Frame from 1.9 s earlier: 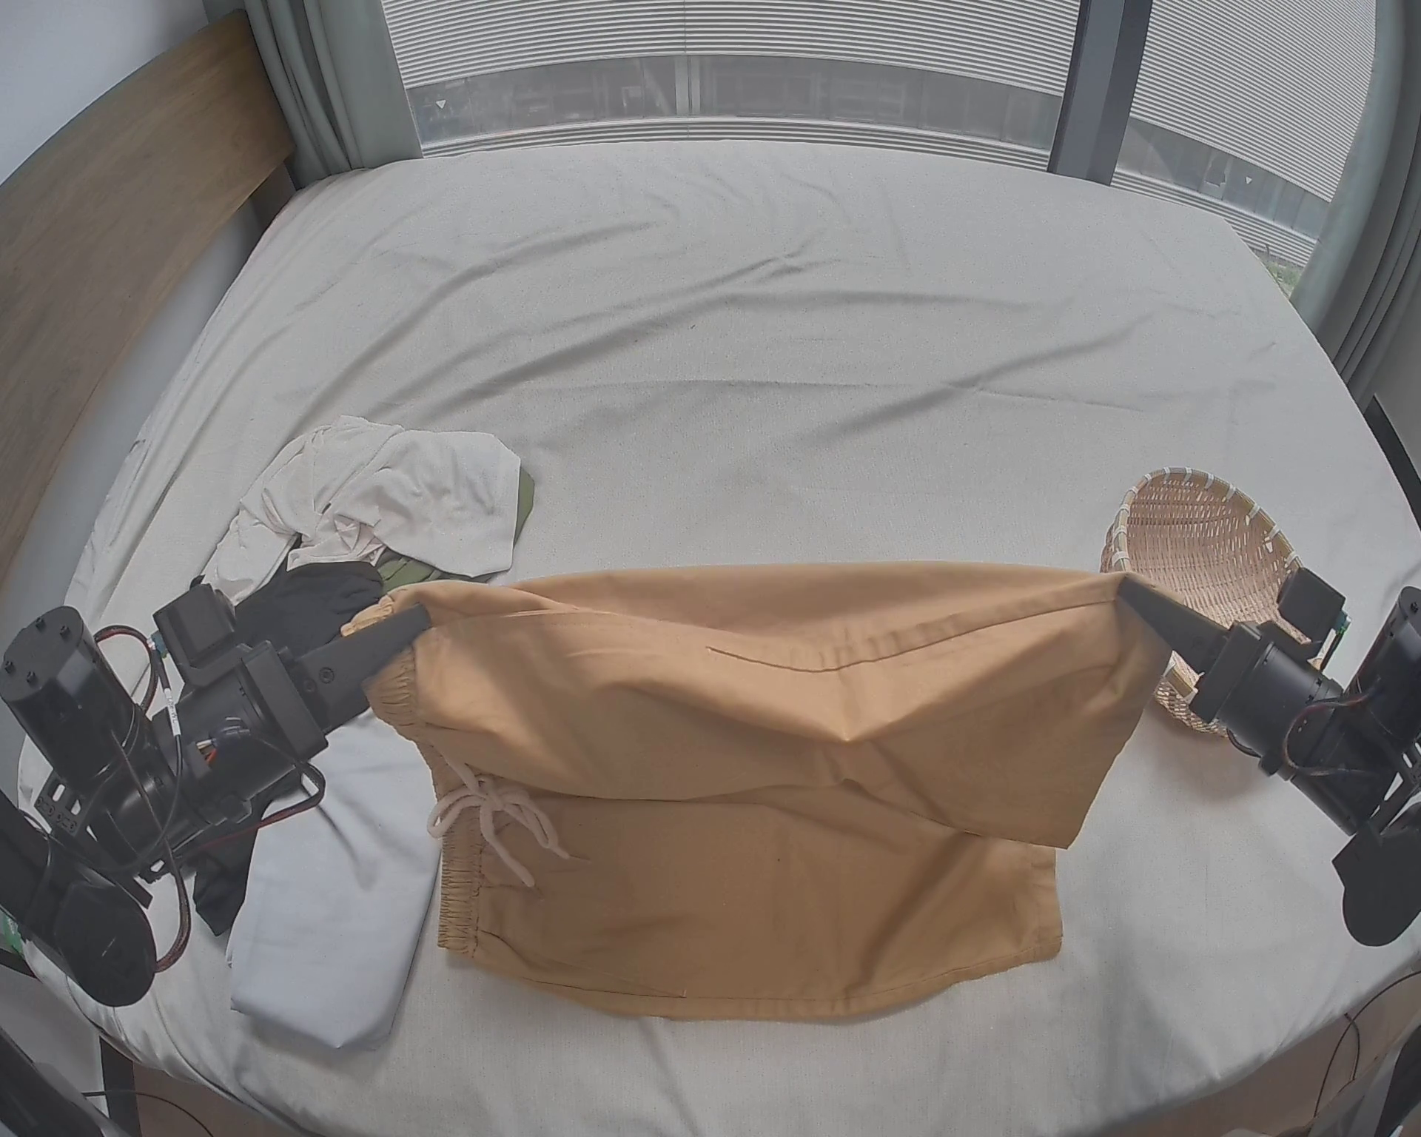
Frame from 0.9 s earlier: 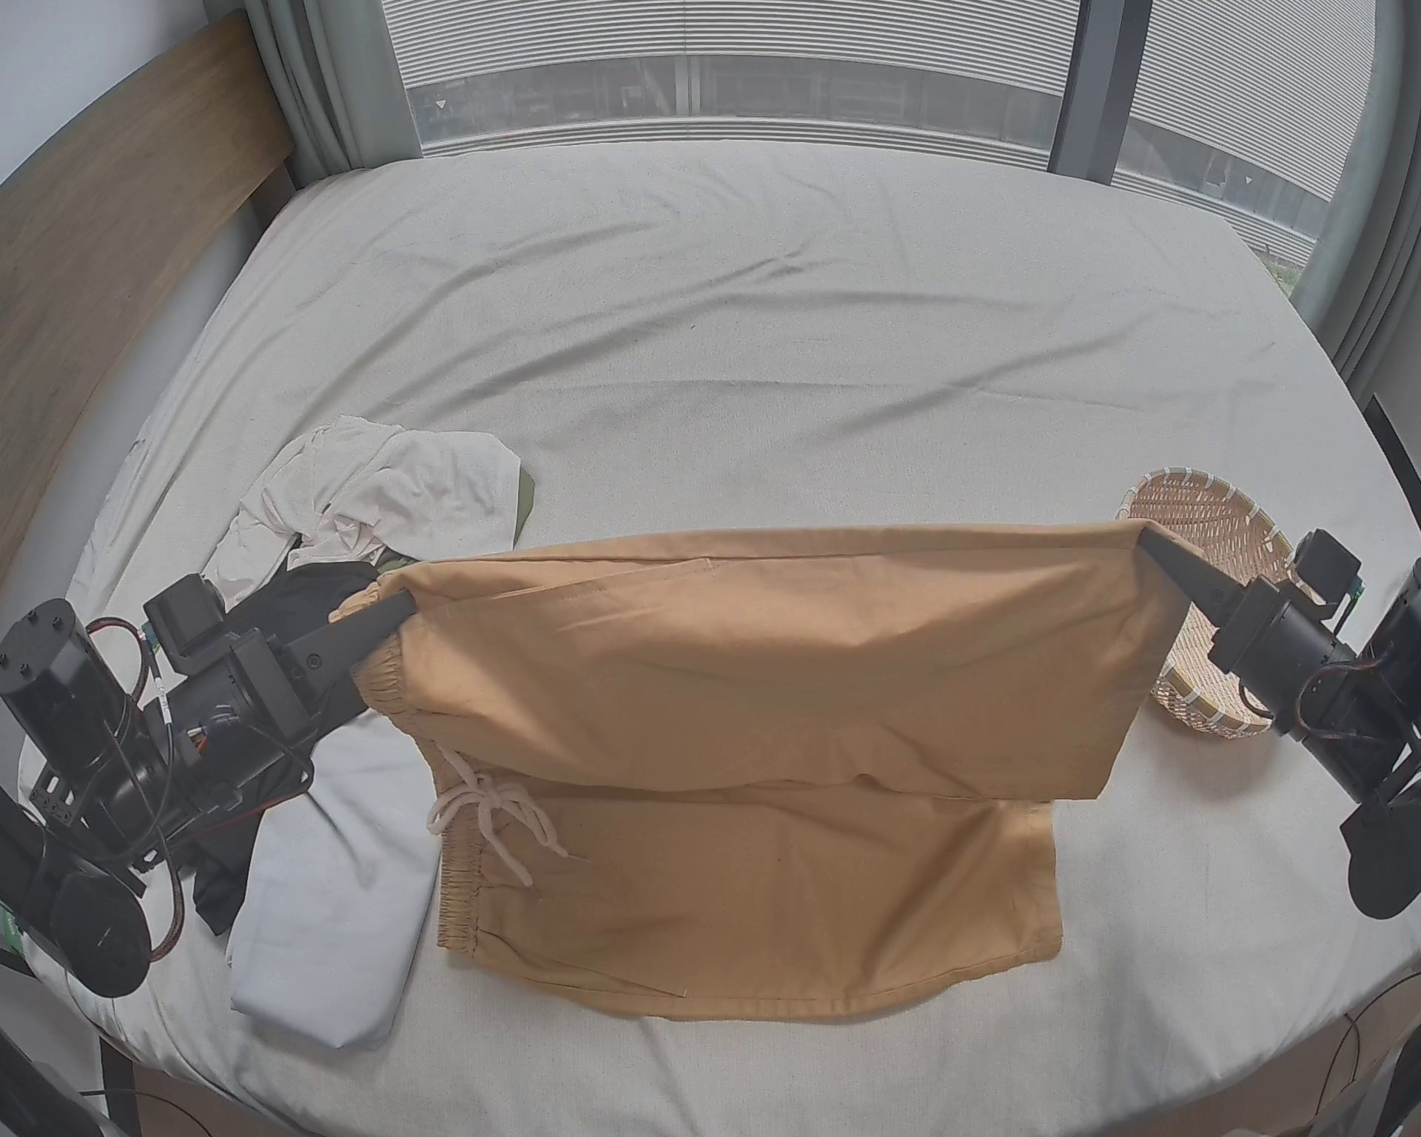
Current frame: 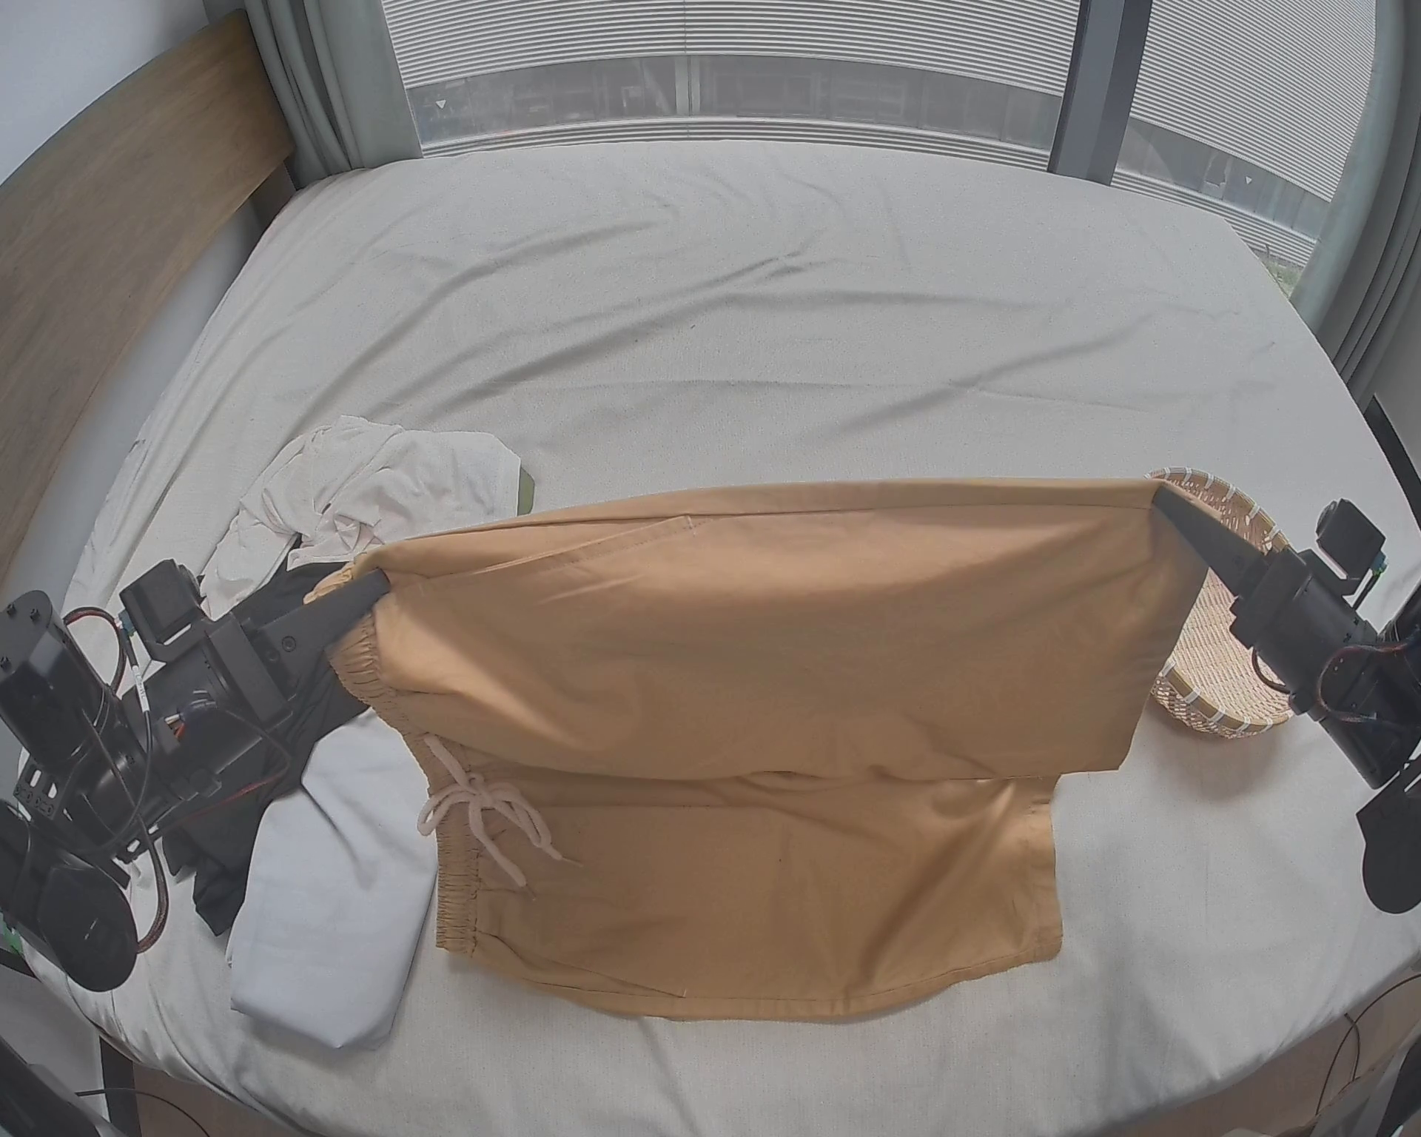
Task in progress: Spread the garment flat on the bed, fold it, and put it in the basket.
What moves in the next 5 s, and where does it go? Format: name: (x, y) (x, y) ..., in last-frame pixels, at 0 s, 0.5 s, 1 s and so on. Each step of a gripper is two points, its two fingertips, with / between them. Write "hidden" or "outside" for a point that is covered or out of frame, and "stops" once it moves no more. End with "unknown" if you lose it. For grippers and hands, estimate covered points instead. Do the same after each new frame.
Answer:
tan drawstring shorts: (768, 735) (766, 731) (758, 714) (751, 713) (750, 721) (750, 717) (746, 719) (737, 733) (735, 746) stops
robot's left gripper: (372, 577)/(373, 575) (364, 565)/(366, 563) (366, 531)/(367, 530) (386, 529)/(388, 527) (408, 525)/(410, 523) (432, 496)/(435, 495) (451, 483)/(454, 481) (458, 501)/(496, 458) (448, 531)/(490, 482) (407, 577)/(452, 531) (393, 653)/(438, 621)
robot's right gripper: (1169, 485)/(1171, 486) (1173, 485)/(1175, 486) (1162, 458)/(1164, 459) (1128, 470)/(1130, 472) (1107, 473)/(1109, 474) (1076, 457)/(1078, 458) (1056, 454)/(1058, 455) (1035, 444)/(1080, 466) (1044, 473)/(1090, 497) (1053, 527)/(1103, 547) (1057, 595)/(1108, 612)

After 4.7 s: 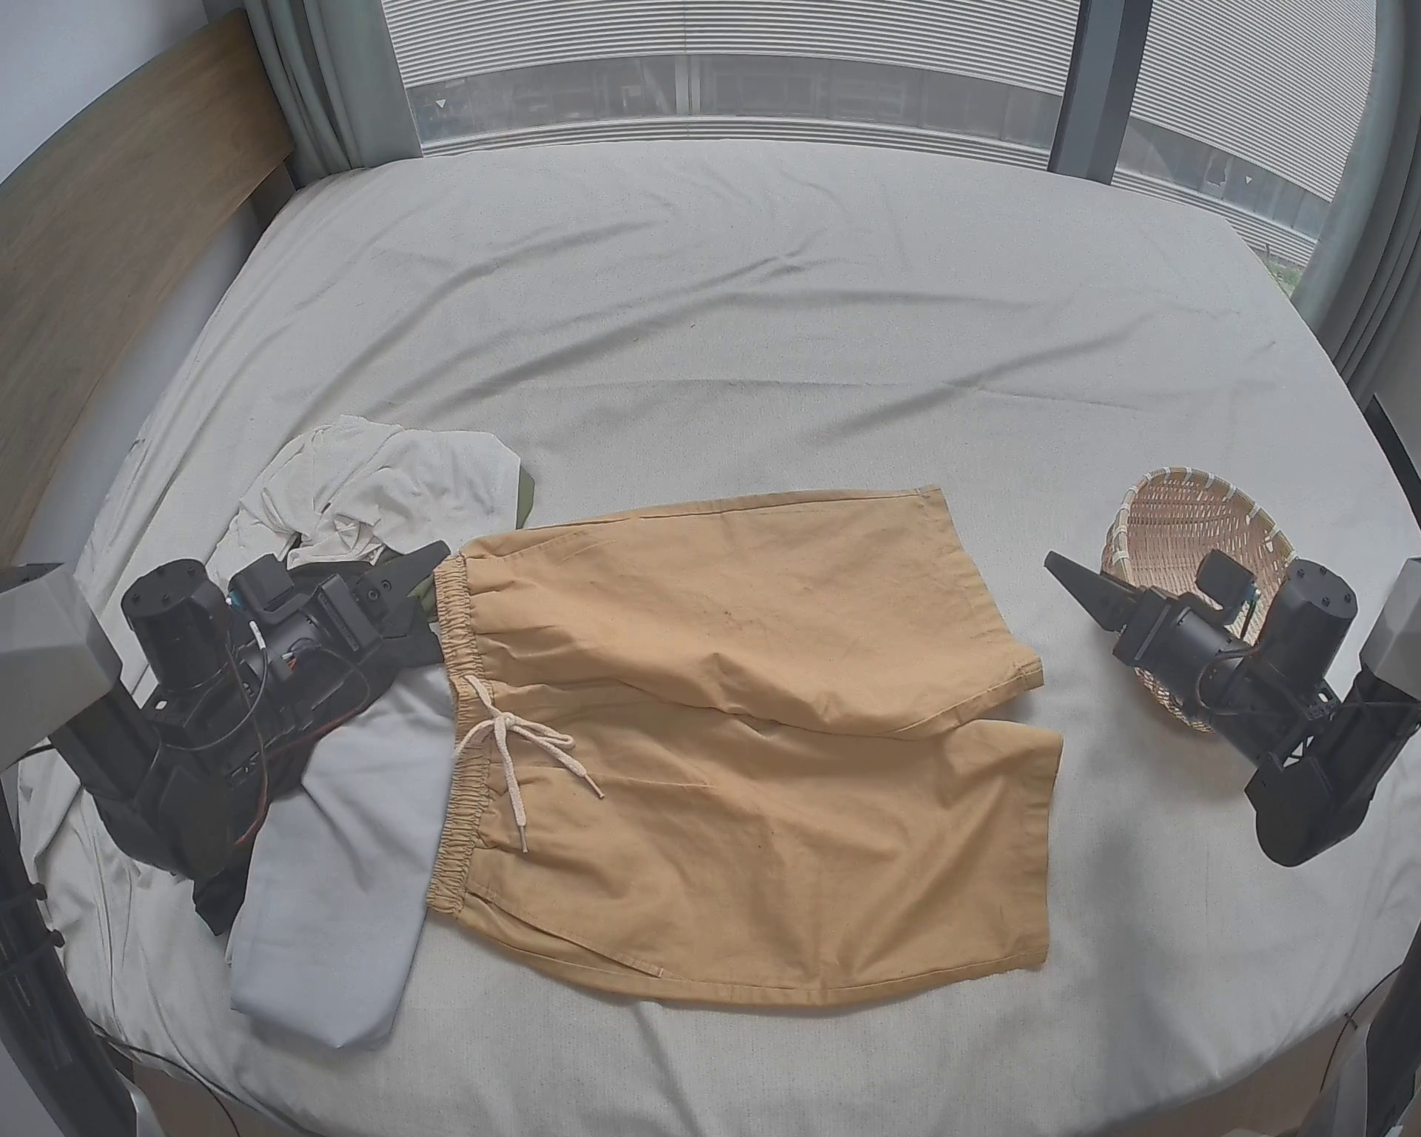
robot's left gripper: (395, 601)/(440, 557) (389, 678)/(434, 652) (392, 741)/(447, 731) (398, 823)/(456, 819) (411, 870)/(470, 864) (426, 894)/(486, 888) (460, 894)/(464, 893) stops
robot's right gripper: (1055, 560)/(1106, 578) (1059, 600)/(1111, 616) (1064, 604)/(1116, 620) (1066, 611)/(1118, 627) (1069, 610)/(1121, 627) (1070, 609)/(1122, 626) (1070, 622)/(1121, 639) (1052, 768)/(1114, 745) (1038, 883)/(1100, 847) (1002, 940)/(1064, 901) (988, 968)/(1051, 927)

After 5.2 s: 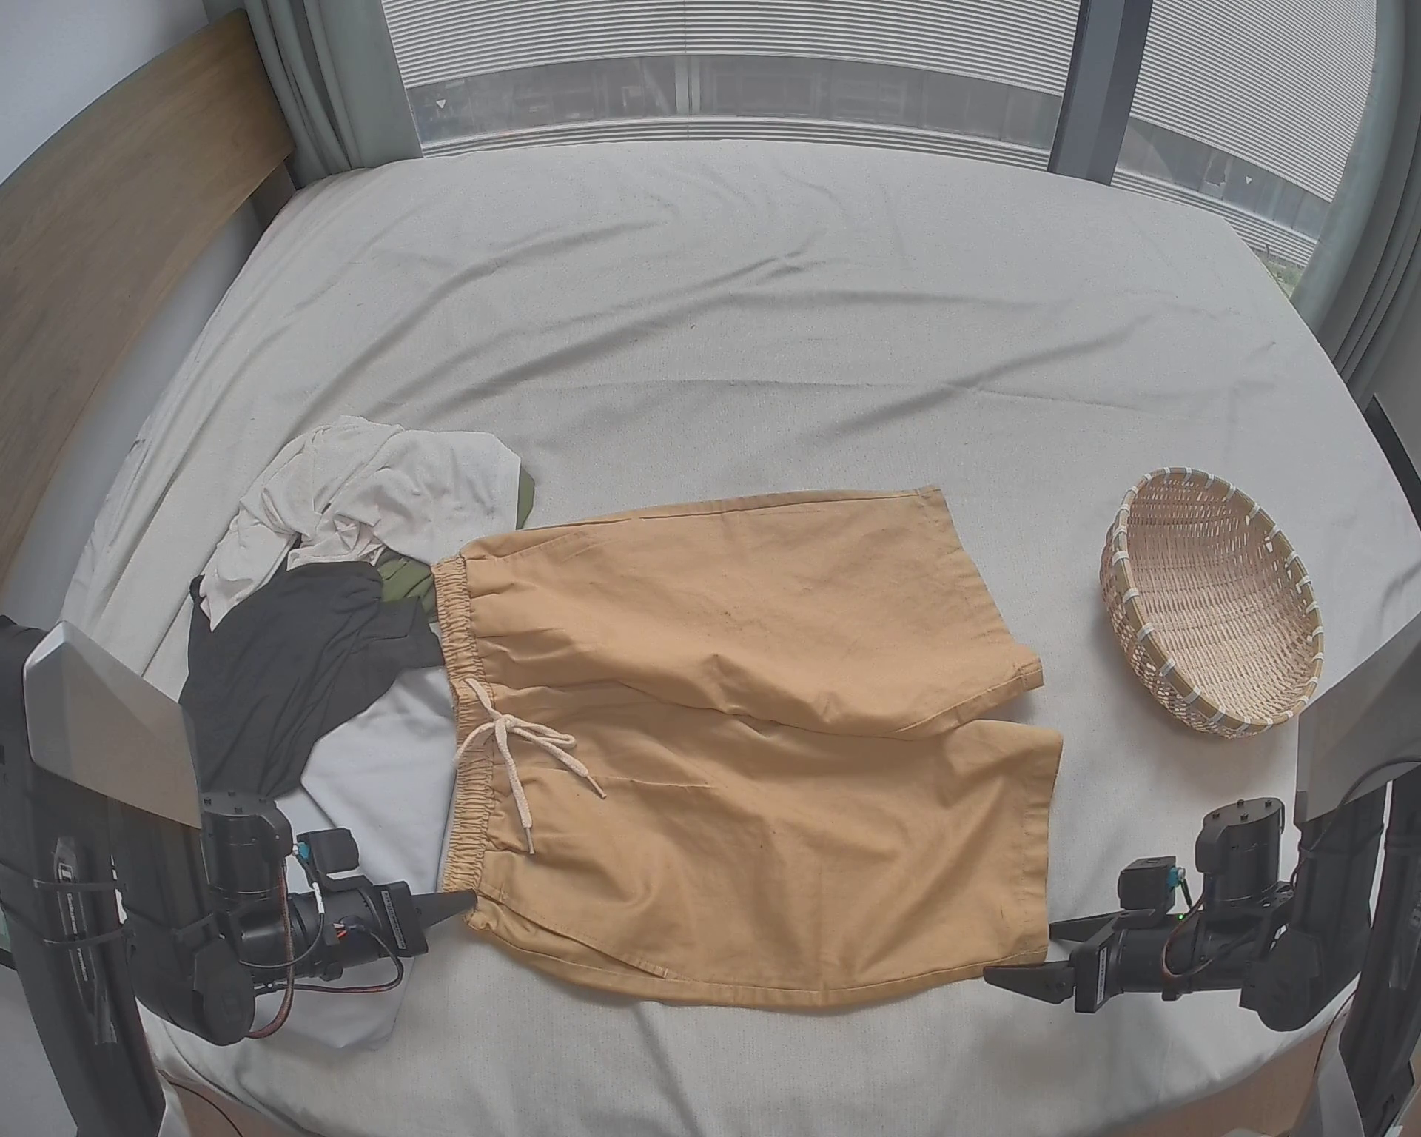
tan drawstring shorts: (737, 751) (739, 751) (741, 752) (742, 758) (743, 770) (744, 782) (744, 790) (741, 783) (736, 768) (729, 754) (732, 733)
robot's left gripper: (468, 898)/(473, 898) (467, 898)/(472, 897) (468, 898)/(472, 897) (463, 897)/(468, 896) (427, 903)/(431, 903) (425, 950)/(429, 951) (427, 971)/(431, 972) (419, 949)/(423, 950) (406, 882)/(409, 883) (407, 850)/(410, 851) (407, 829)/(410, 829)
robot's right gripper: (989, 966)/(1047, 927) (1014, 952)/(1017, 949) (1013, 955)/(1016, 953) (1013, 956)/(1016, 954) (1025, 984)/(1028, 982) (1032, 1011)/(1035, 1008) (1030, 1038)/(1033, 1036) (1034, 1014)/(1038, 1011) (1043, 911)/(1047, 909) (1039, 837)/(1042, 835) (1041, 757)/(1044, 756)

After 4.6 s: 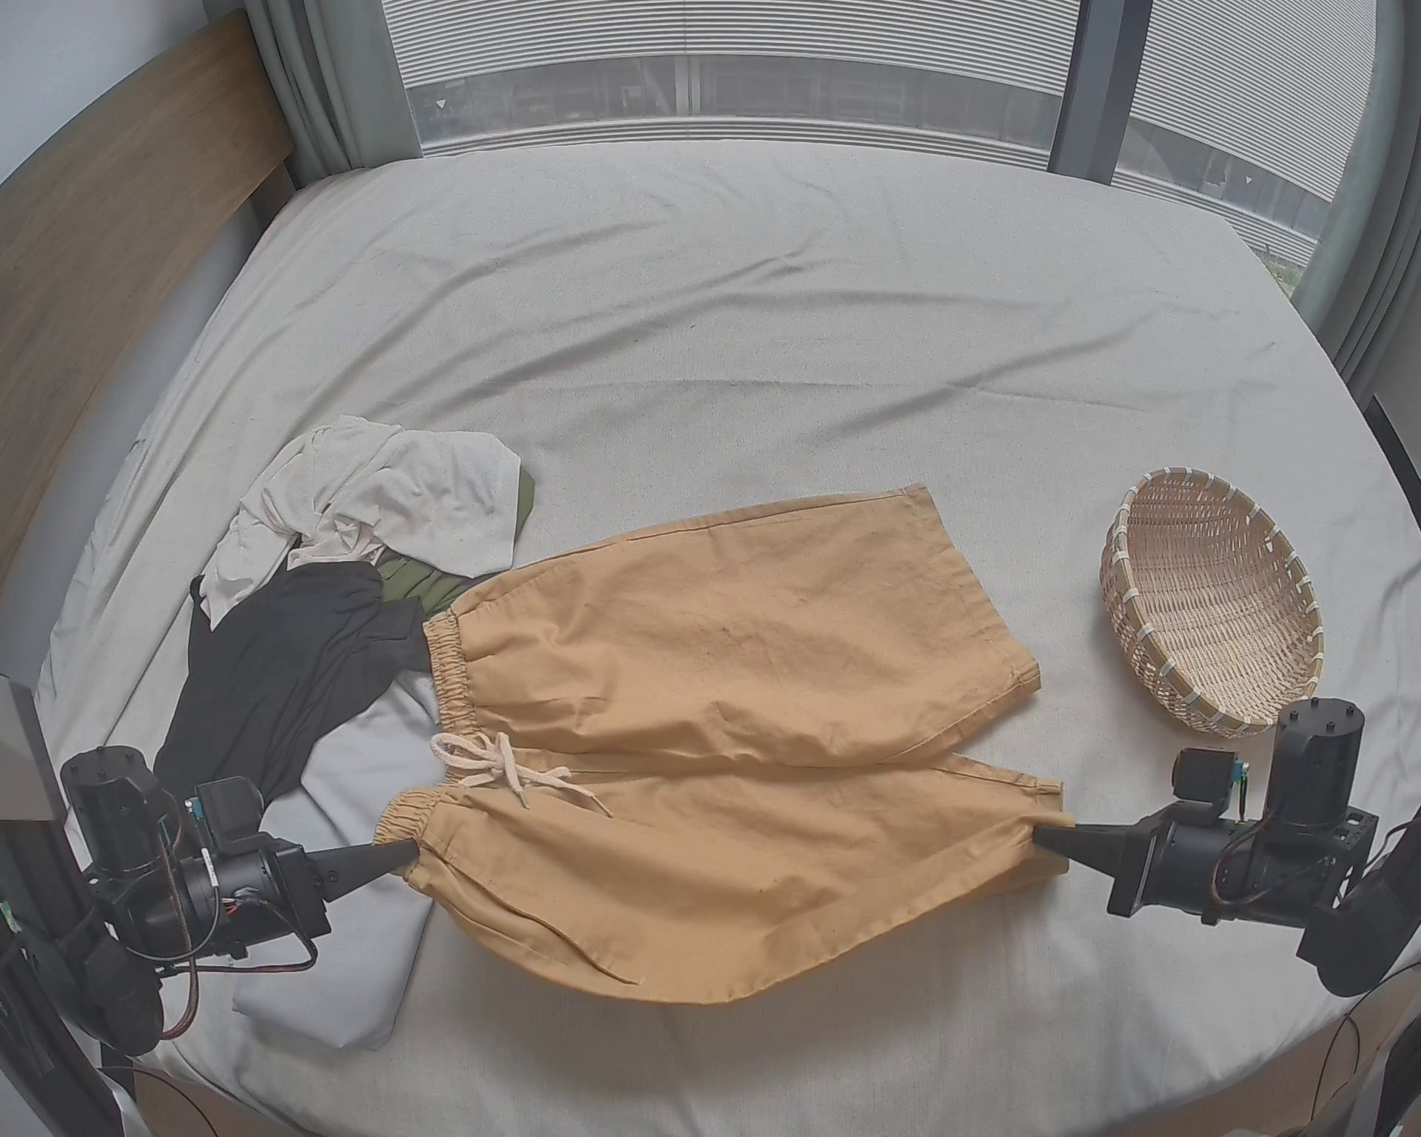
tan drawstring shorts: (728, 751) (733, 728) (742, 691) (743, 671) (747, 652) (753, 642) (751, 644) (748, 643) (743, 644) (733, 651) (733, 651)
robot's left gripper: (408, 846)/(411, 847) (407, 821)/(410, 821) (406, 791)/(409, 790) (401, 753)/(405, 751) (400, 713)/(404, 710) (399, 695)/(402, 691) (407, 670)/(410, 666) (409, 642)/(412, 639) (411, 635)/(418, 626) (388, 637)/(431, 589) (389, 646)/(432, 599)
robot's right gripper: (1040, 818)/(1044, 817) (1043, 739)/(1046, 738) (1053, 650)/(1057, 650) (1044, 567)/(1047, 567) (1038, 501)/(1042, 502) (1021, 469)/(1024, 471) (997, 469)/(1000, 470) (986, 465)/(989, 467) (978, 460)/(988, 464) (943, 441)/(1009, 466) (938, 461)/(1006, 486)

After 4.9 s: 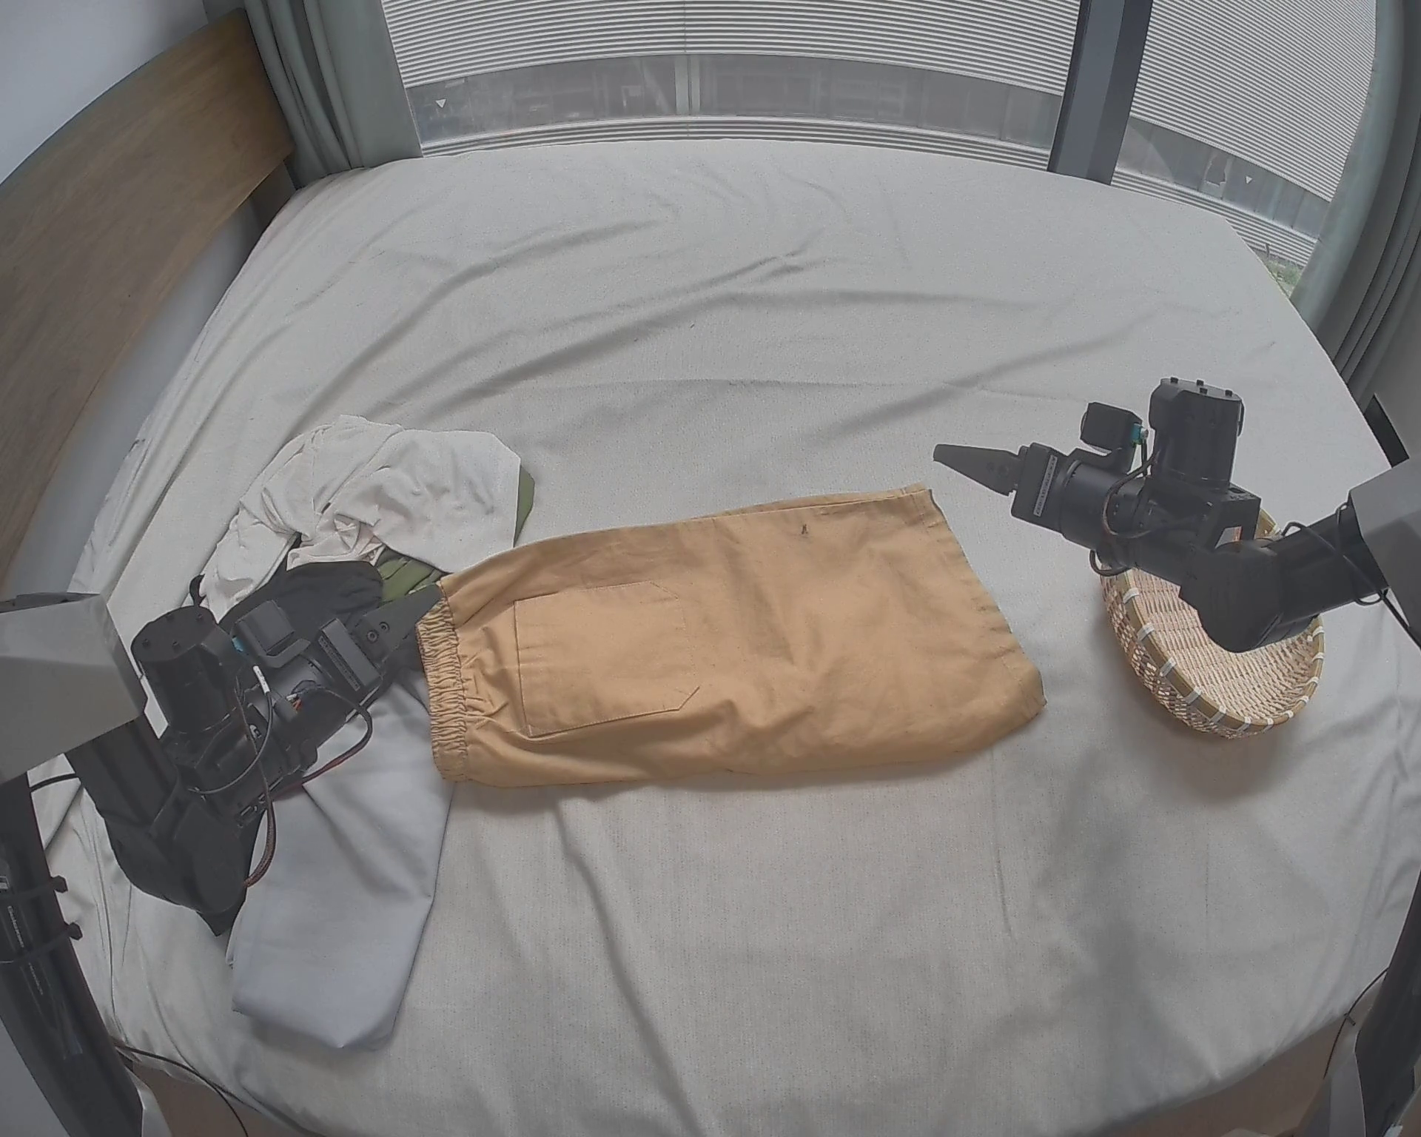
tan drawstring shorts: (733, 651) (733, 651) (733, 651) (733, 651) (733, 651) (733, 651) (733, 651) (733, 651) (734, 652) (737, 657) (763, 691)
robot's left gripper: (390, 641)/(433, 594) (377, 649)/(417, 613) (366, 680)/(417, 674) (371, 702)/(424, 700) (370, 703)/(423, 700) (369, 704)/(422, 701) (368, 704)/(421, 701) (369, 705)/(421, 702) (371, 707)/(423, 703) (372, 710)/(424, 706) (376, 718)/(428, 714)
robot's right gripper: (940, 450)/(1007, 474) (960, 514)/(1028, 535) (984, 612)/(1051, 623) (980, 657)/(1046, 672) (973, 689)/(1038, 707) (953, 723)/(1018, 741) (940, 696)/(1005, 717) (895, 666)/(962, 688) (899, 668)/(941, 682) (924, 703)/(933, 706) (969, 757)/(978, 758)

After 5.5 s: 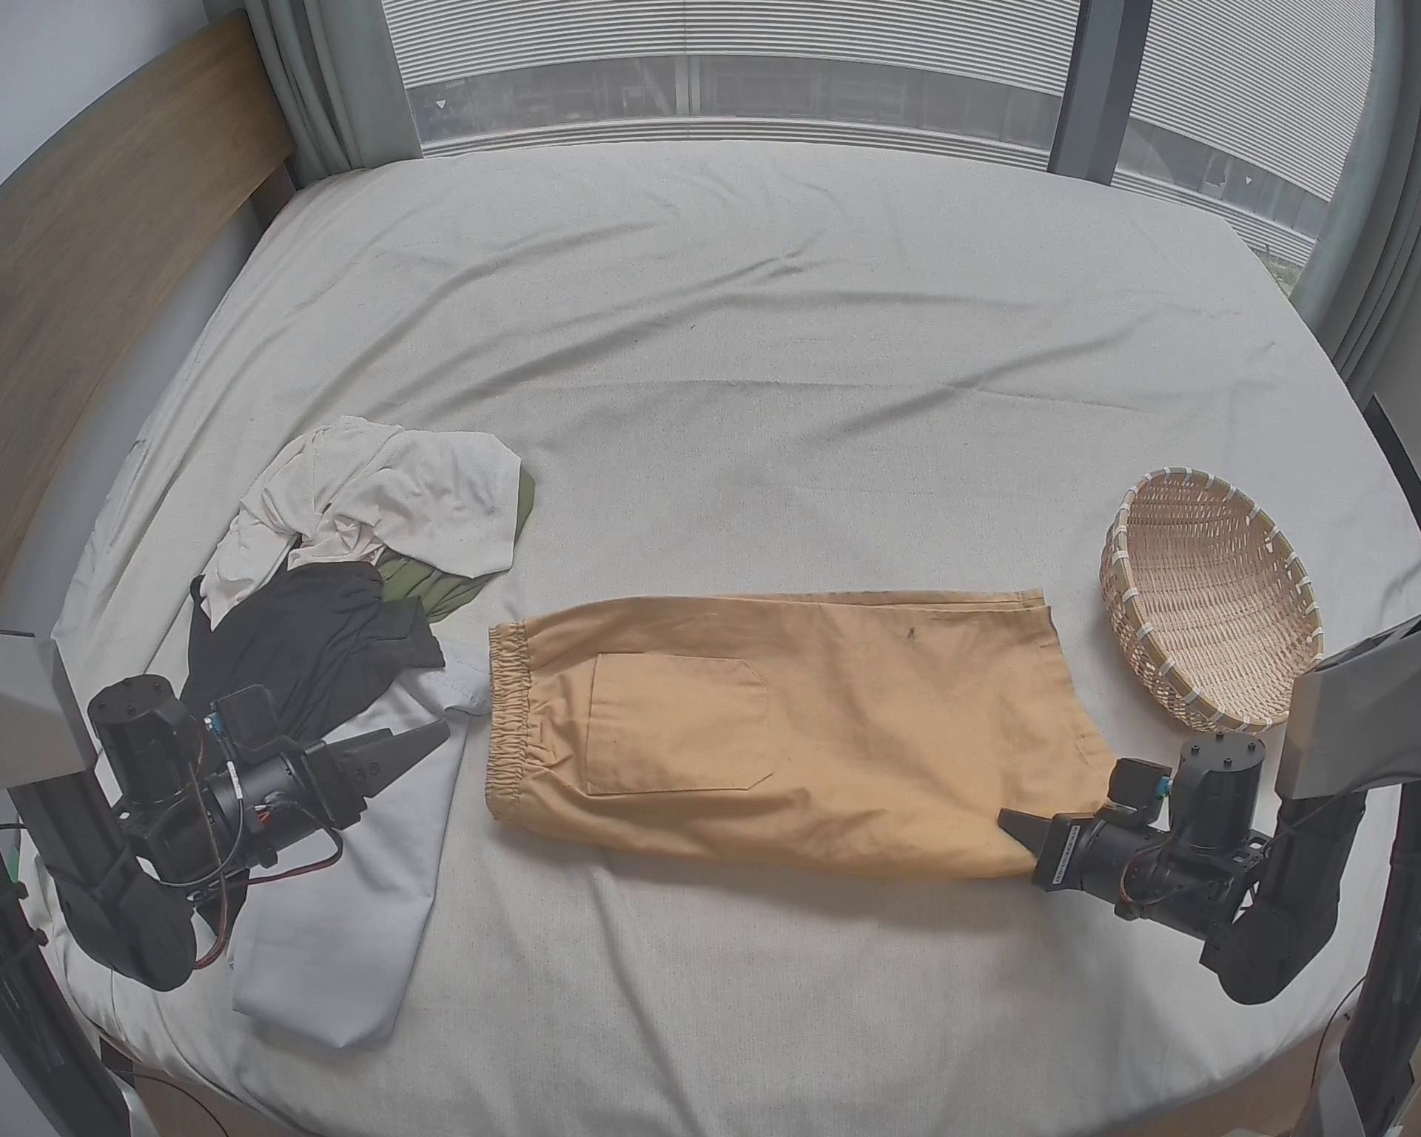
tan drawstring shorts: (799, 733) (817, 751) (819, 753) (819, 753) (819, 753) (819, 753) (814, 755) (790, 765) (762, 775) (720, 784) (677, 793)
robot's left gripper: (388, 733)/(442, 730) (412, 757)/(468, 756) (438, 778)/(496, 779) (453, 793)/(514, 792) (493, 809)/(558, 807) (539, 789)/(601, 782) (555, 771)/(611, 759) (559, 784)/(568, 781) (481, 793)/(490, 789) (407, 797)/(415, 794) (414, 783)/(421, 781)
robot's right gripper: (1010, 813)/(1020, 812) (1015, 819)/(1054, 818) (1069, 789)/(1139, 796) (1105, 691)/(1167, 698) (1049, 609)/(1106, 604) (1042, 590)/(1098, 583) (1044, 595)/(1100, 586) (1041, 612)/(1097, 601) (1033, 623)/(1090, 611) (1023, 634)/(1081, 622) (1012, 648)/(1071, 635)

